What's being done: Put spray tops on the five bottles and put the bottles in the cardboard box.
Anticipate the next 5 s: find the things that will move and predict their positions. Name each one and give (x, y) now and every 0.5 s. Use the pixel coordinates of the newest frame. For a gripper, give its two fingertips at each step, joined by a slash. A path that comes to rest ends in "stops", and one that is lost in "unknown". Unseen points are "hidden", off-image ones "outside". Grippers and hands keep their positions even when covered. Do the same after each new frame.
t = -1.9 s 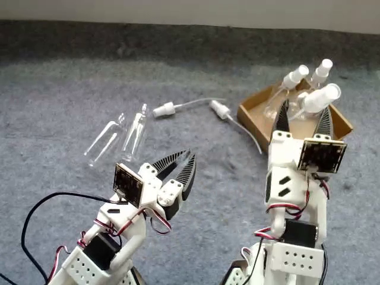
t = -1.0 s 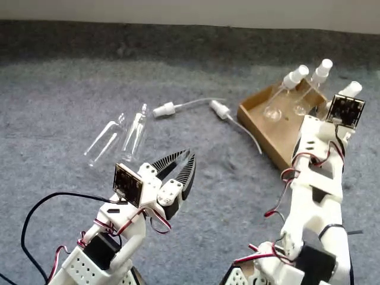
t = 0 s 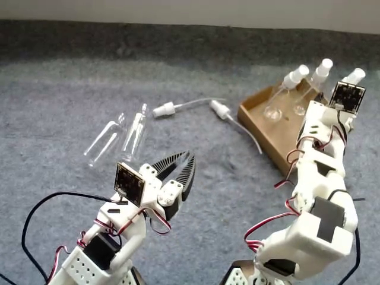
clear bottle with white spray top: (338, 97) (337, 100) (336, 103) stops
left gripper: (186, 152)/(194, 155) (186, 152)/(194, 155) (186, 152)/(194, 155) (186, 152)/(194, 155) (186, 152)/(194, 155) (186, 152)/(194, 155) (186, 153)/(194, 157) (132, 138)/(142, 140) (90, 159)/(100, 161) (64, 173)/(74, 174) (46, 183)/(55, 183)
right gripper: (322, 94)/(348, 107) (320, 96)/(346, 110) (318, 98)/(343, 112) (316, 103)/(345, 115) (312, 111)/(348, 120) (310, 115)/(348, 123) (310, 123)/(350, 131) (298, 121)/(343, 128) (248, 142)/(294, 140) (204, 137)/(247, 131) (162, 127)/(200, 120)

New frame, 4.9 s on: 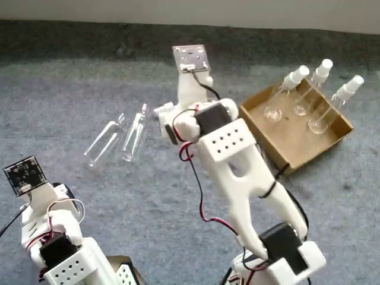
clear plastic bottle: (135, 134) (135, 134) (135, 134) (136, 136) (139, 146) (155, 157) (185, 150) (214, 144) (228, 106) (234, 124) (239, 156)
clear plastic bottle: (105, 141) (105, 141) (105, 141) (106, 142) (110, 146) (117, 151) (118, 151) stops
left gripper: (46, 183)/(56, 183) (44, 181)/(53, 181) (50, 178)/(59, 178) (56, 176)/(65, 176) (59, 175)/(68, 175) (60, 175)/(69, 175) (60, 176)/(69, 176) (61, 176)/(70, 177) (61, 176)/(70, 177) (63, 175)/(72, 176) (65, 174)/(74, 175)
right gripper: (170, 129)/(209, 119) (130, 120)/(164, 121) (122, 118)/(153, 126) (126, 125)/(152, 133) (131, 136)/(153, 141) (147, 144)/(166, 144) (175, 138)/(194, 136) (202, 132)/(222, 127) (214, 97)/(237, 92) (220, 117)/(241, 109) (225, 151)/(242, 140)

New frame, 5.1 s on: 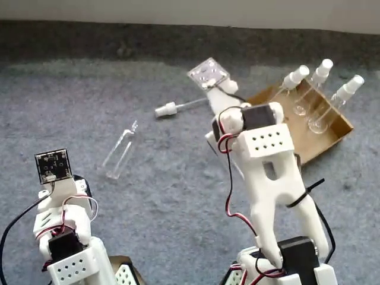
clear plastic bottle: (240, 162) hidden (241, 195) (241, 195) hidden hidden hidden hidden hidden hidden hidden
left gripper: (65, 174)/(74, 175) (66, 174)/(75, 175) (66, 174)/(75, 175) (66, 174)/(75, 175) (70, 173)/(80, 175) (56, 161)/(87, 167) (79, 144)/(108, 155) (114, 127)/(134, 143) (148, 110)/(159, 131) (154, 109)/(162, 125) (159, 108)/(164, 120)
right gripper: (226, 157)/(242, 146) (226, 183)/(241, 171) (221, 192)/(242, 176) (217, 181)/(250, 159) (220, 177)/(255, 153) (218, 181)/(253, 158) (217, 183)/(250, 160) (215, 184)/(248, 162) (214, 186)/(246, 163) stops

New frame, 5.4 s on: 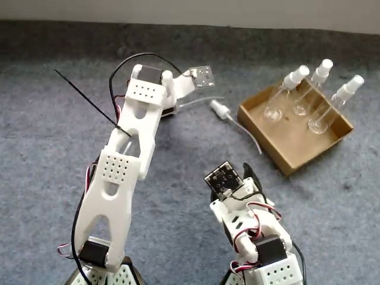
white spray top with tube: (178, 106) (175, 103) (171, 100) (164, 106) (145, 146) (138, 180) (139, 193) stops
left gripper: (163, 107)/(166, 115) (157, 105)/(161, 113) (151, 103)/(155, 112) (142, 110)/(147, 119) (123, 151)/(128, 159) (118, 183)/(121, 192) (119, 192)/(121, 205) (115, 182)/(122, 204) (102, 176)/(124, 198) (100, 180)/(129, 195) (99, 184)/(134, 192)
right gripper: (213, 185)/(245, 163) (213, 185)/(245, 163) (213, 185)/(245, 163) (213, 185)/(245, 163) (213, 185)/(245, 163) (213, 185)/(245, 163) (213, 185)/(245, 163) (213, 185)/(245, 163) (214, 185)/(247, 162) (222, 182)/(256, 160) (231, 179)/(266, 158)

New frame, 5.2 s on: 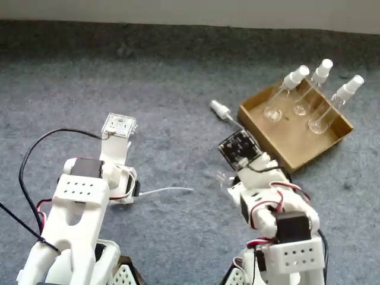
clear plastic bottle: (241, 195) (241, 195) (246, 195) (249, 196) (249, 193) (241, 182) (224, 164) (221, 164) hidden hidden (218, 166)
left gripper: (98, 185)/(136, 191) (93, 191)/(134, 193) (98, 179)/(138, 183) stops
right gripper: (234, 178)/(270, 157) (232, 195)/(263, 170) (226, 203)/(251, 175) (225, 206)/(245, 177) (224, 202)/(240, 176) (222, 185)/(234, 167) (211, 169)/(222, 152) (210, 171)/(222, 154) (211, 177)/(225, 157) (212, 182)/(228, 160) (210, 170)/(230, 145)

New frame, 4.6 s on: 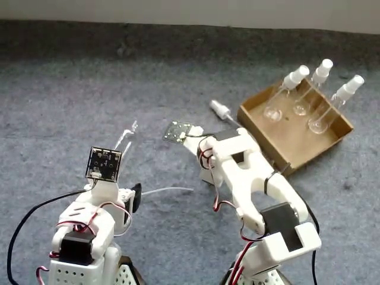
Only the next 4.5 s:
clear plastic bottle: hidden (218, 166) (218, 166) (218, 166) (218, 166) (218, 166) (218, 166) (218, 165) (223, 151) (229, 136)
right gripper: (212, 183)/(229, 160) (209, 167)/(230, 141) (222, 175)/(245, 142) (214, 171)/(236, 140) (206, 166)/(228, 138) (202, 167)/(222, 140) (202, 170)/(219, 146) (201, 172)/(216, 149) (204, 159)/(219, 136) (208, 144)/(226, 121)

